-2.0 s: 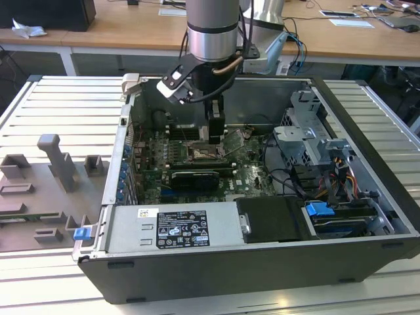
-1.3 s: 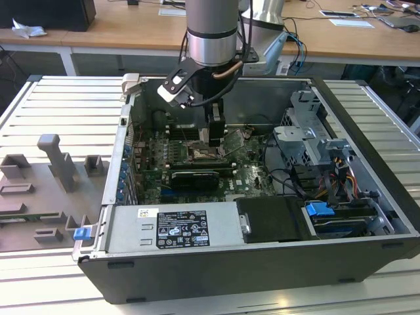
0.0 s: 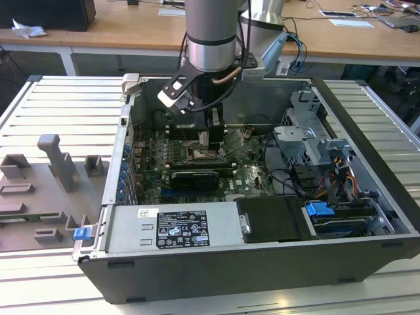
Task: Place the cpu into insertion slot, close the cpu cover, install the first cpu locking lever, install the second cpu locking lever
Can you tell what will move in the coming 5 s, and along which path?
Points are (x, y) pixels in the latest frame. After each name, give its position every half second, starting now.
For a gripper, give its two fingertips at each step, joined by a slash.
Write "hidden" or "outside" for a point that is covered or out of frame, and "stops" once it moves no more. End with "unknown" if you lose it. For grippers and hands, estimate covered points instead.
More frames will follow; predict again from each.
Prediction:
gripper: (215, 150)/(212, 136) (214, 151)/(212, 136) (214, 151)/(212, 137) (214, 152)/(212, 138) (214, 153)/(212, 139) (213, 151)/(211, 137) (212, 150)/(210, 136) (212, 151)/(210, 138) (211, 152)/(209, 138) (210, 153)/(208, 140) (208, 157)/(206, 144)

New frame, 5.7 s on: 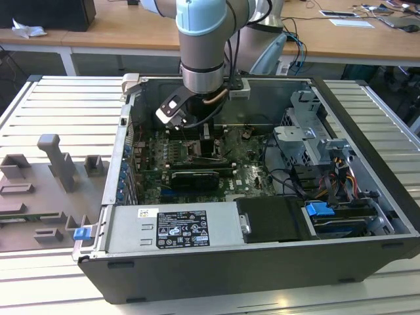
gripper: (207, 159)/(206, 145) (207, 160)/(205, 146) (206, 160)/(205, 147) (207, 160)/(205, 147) (207, 160)/(206, 147) (207, 160)/(206, 145) (207, 156)/(206, 146) (207, 151)/(207, 150) stops

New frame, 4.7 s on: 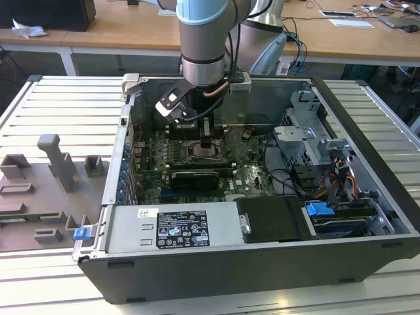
gripper: (207, 149)/(207, 148) (208, 149)/(207, 148) (209, 149)/(209, 148) (213, 148)/(213, 148) (214, 148)/(214, 148) (214, 146)/(214, 146) (215, 143)/(215, 142) (216, 136)/(216, 136) (218, 131)/(218, 131) (228, 131)/(228, 130) (233, 131)/(233, 130)

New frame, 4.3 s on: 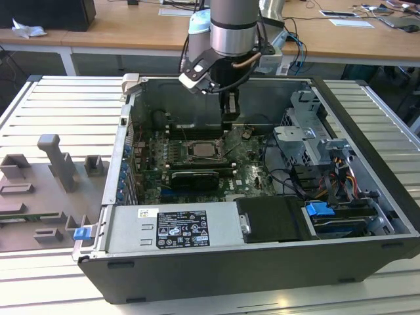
gripper: (226, 131)/(225, 130) (230, 131)/(230, 130) (238, 131)/(238, 131) (245, 132)/(245, 132) (247, 133)/(247, 133) (247, 136)/(247, 135) (246, 137)/(246, 137) (244, 137)/(244, 137) stops

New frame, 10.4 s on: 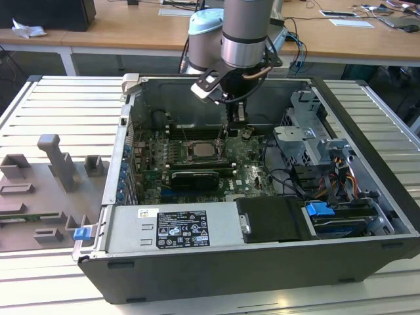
metal CPU socket cover: (221, 138) (221, 138) (220, 138) (219, 138) (219, 138) (219, 138) (213, 143) (204, 150) stops

